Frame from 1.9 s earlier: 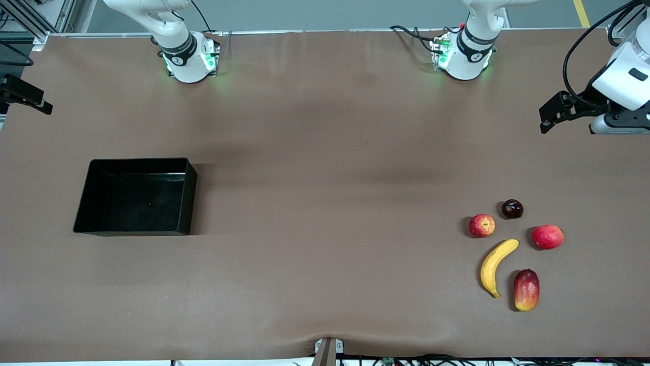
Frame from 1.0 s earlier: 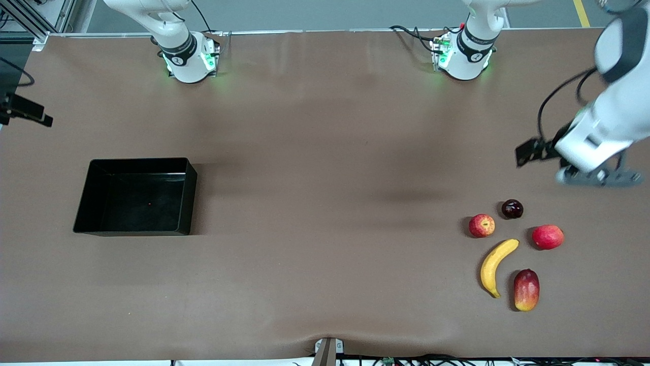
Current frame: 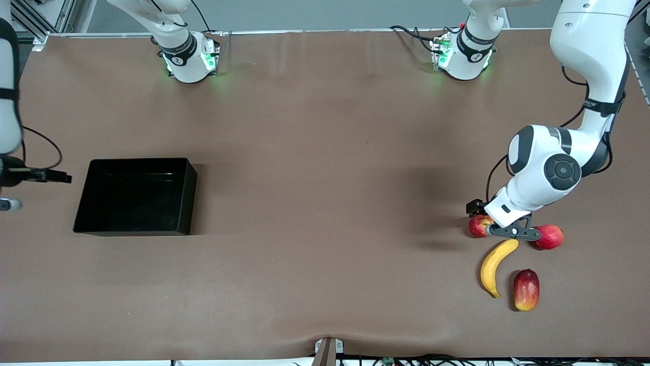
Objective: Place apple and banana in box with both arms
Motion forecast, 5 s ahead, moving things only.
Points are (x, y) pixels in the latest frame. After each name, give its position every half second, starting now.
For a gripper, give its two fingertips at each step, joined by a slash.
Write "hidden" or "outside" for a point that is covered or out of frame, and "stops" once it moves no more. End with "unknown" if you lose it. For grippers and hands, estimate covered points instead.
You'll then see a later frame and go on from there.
black box: (135, 197) (135, 196) (134, 196) (138, 194) (166, 202) (229, 204) (291, 201) (335, 197) stops
red-yellow apple: (481, 226) (483, 229) (484, 232) (487, 232) (492, 217) (473, 205) (436, 194) (401, 184) hidden hidden (357, 188)
robot's left gripper: (471, 215)/(501, 219) (470, 219)/(498, 223) (473, 222)/(492, 224) (481, 227)/(502, 228) (482, 211)/(506, 211) (471, 199)/(496, 197) (421, 186)/(444, 182) (386, 181)/(408, 177) (356, 188)/(375, 187) (347, 186)/(366, 187) (348, 185)/(366, 186)
robot's right gripper: (38, 179)/(68, 180) (55, 192)/(84, 192) (78, 192)/(88, 192) (90, 191)/(91, 191) (104, 190)/(105, 190) (171, 196)/(173, 196) (247, 190)/(248, 190) (287, 191)/(289, 191) (282, 195)/(296, 196) (226, 195)/(256, 200) (126, 180)/(162, 186)

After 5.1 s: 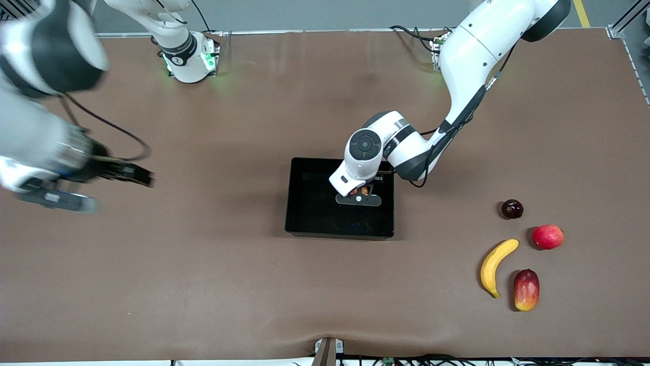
yellow banana: (495, 266) (495, 266) (495, 266) (495, 266) (495, 266) (495, 270) (465, 260) (416, 242) (368, 217) (334, 208) (324, 207)
robot's left gripper: (348, 185)/(366, 186) (365, 196)/(396, 195) (444, 213)/(479, 218) (488, 233)/(518, 248) (484, 247)/(510, 265) (487, 258)/(497, 266) (473, 256)/(484, 263) (406, 228)/(417, 232) (352, 200)/(363, 203) (324, 199)/(334, 202) (313, 201)/(323, 205)
robot's right gripper: (109, 175)/(145, 182) (31, 133)/(71, 143) outside/(35, 109) outside/(41, 110) outside/(42, 109) (6, 110)/(50, 109) (7, 111)/(52, 109) (6, 114)/(50, 113) (4, 119)/(48, 119) (16, 121)/(59, 119) (18, 121)/(61, 119)

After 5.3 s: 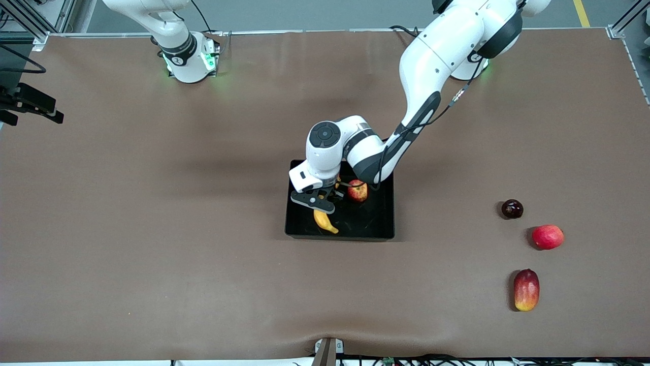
robot's left gripper: (316, 201)/(325, 204) (313, 197)/(324, 200) (321, 201)/(350, 206) (398, 212)/(435, 212) (470, 207)/(511, 201) (529, 176)/(573, 169) (534, 151)/(580, 145) (542, 118)/(586, 115) (538, 113)/(580, 111) (541, 112)/(584, 109) (545, 117)/(588, 114)

